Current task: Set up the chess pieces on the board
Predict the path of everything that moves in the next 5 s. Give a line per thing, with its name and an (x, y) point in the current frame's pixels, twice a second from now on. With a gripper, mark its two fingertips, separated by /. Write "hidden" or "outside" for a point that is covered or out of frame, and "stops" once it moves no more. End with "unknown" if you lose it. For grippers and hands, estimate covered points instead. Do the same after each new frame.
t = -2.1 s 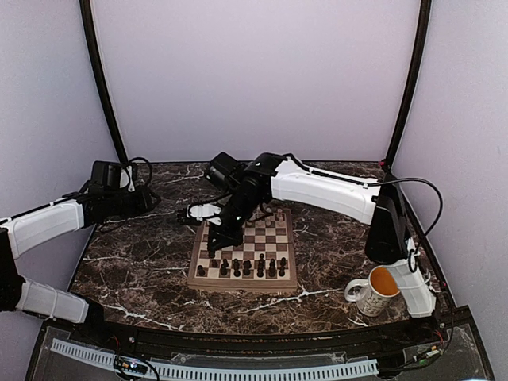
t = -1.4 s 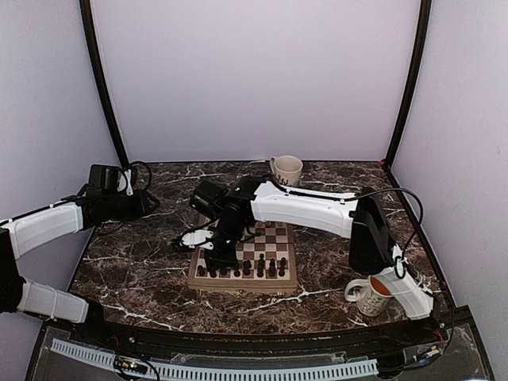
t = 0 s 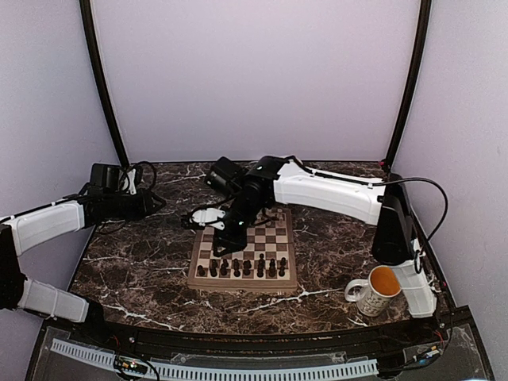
robot's left gripper: (158, 206)/(165, 203) (179, 197)/(185, 194) (180, 200)/(187, 197) (180, 201)/(187, 197) (180, 204)/(186, 201) (180, 205)/(186, 202) (179, 206)/(186, 203) (179, 212)/(186, 208) stops
robot's right gripper: (217, 255)/(218, 245) (264, 238)/(267, 231) (263, 253)/(267, 248) (261, 258)/(266, 252) (262, 251)/(265, 246) (258, 254)/(263, 247) (256, 256)/(261, 250) (255, 262)/(259, 256) (261, 253)/(263, 248) (267, 242)/(264, 235) (266, 253)/(261, 247)

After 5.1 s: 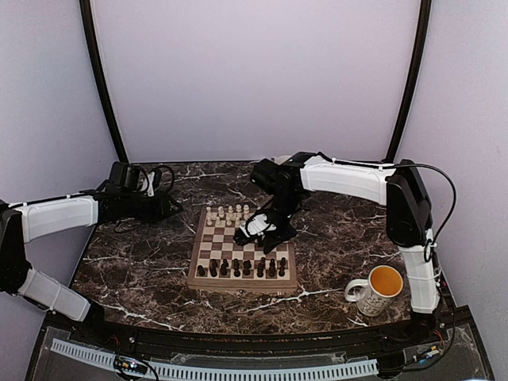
black chess pawn: (263, 261) (263, 261) (263, 261) (264, 252) (266, 242) (267, 232) (275, 228) (282, 232) stops
robot's left gripper: (176, 212)/(182, 208) (173, 215)/(180, 212) (172, 216)/(179, 213) (172, 216)/(179, 213) (173, 218)/(180, 215) (180, 212)/(186, 210) (190, 208)/(196, 206) (185, 210)/(191, 208) (185, 214)/(191, 212) (185, 212)/(191, 210) (185, 204)/(191, 202)
robot's right gripper: (266, 253)/(261, 247) (266, 261)/(259, 254) (269, 266)/(262, 260) (267, 261)/(263, 258) (270, 250)/(267, 247) (262, 231)/(261, 228) (280, 222)/(280, 218) (288, 229)/(285, 225) (291, 231)/(286, 224) (288, 222)/(284, 213) (267, 224)/(267, 216)

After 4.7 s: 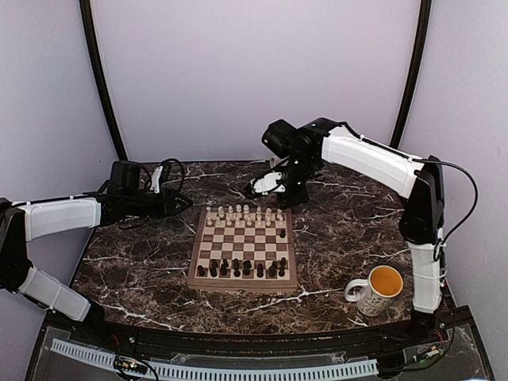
robot's right gripper: (282, 209)/(280, 200) (258, 240)/(257, 233) (255, 258)/(255, 252) (258, 263)/(259, 256) (261, 266)/(261, 259) (263, 265)/(263, 259) (264, 265)/(264, 259) (278, 246)/(279, 243) (283, 255)/(284, 252) (282, 260)/(282, 257) (282, 240)/(282, 235)

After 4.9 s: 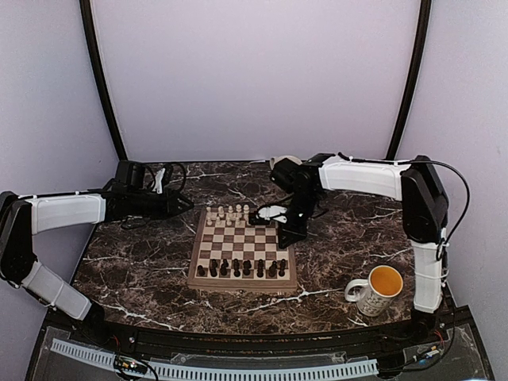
black chess pawn: hidden (283, 233) (283, 233) (274, 235) (235, 243) (230, 253) (230, 254) (230, 254) (230, 254) (227, 252) (218, 247)
robot's left gripper: (187, 208)/(193, 205) (186, 209)/(193, 207) (186, 214)/(192, 212) (186, 215)/(192, 213) (182, 210)/(189, 208) (181, 211)/(188, 210) (191, 194)/(198, 195) (226, 224)/(232, 230) (228, 242)/(234, 249) (228, 248)/(233, 254) (222, 246)/(225, 249)
robot's right gripper: (282, 247)/(282, 242) (281, 225)/(283, 218) (281, 234)/(283, 229) (274, 233)/(275, 230) (235, 245)/(235, 241) (229, 251)/(230, 244) (270, 207)/(273, 199) (321, 215)/(332, 201) (322, 216)/(335, 206) (317, 220)/(328, 210) (313, 223)/(323, 212)

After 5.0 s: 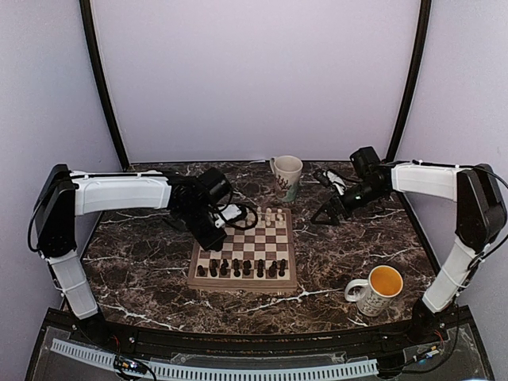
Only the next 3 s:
black chess pawn: (217, 247) (206, 257) (204, 261) stops
robot's left gripper: (218, 245)/(220, 249) (207, 255)/(209, 258) (205, 258)/(207, 261) (202, 258)/(207, 264) (202, 239)/(208, 246) (195, 190)/(207, 197) (159, 170)/(192, 172)
robot's right gripper: (312, 221)/(322, 210) (310, 225)/(320, 213) (309, 225)/(319, 212) (308, 227)/(318, 214) (317, 205)/(329, 189) (356, 157)/(378, 148) (374, 147)/(400, 145)

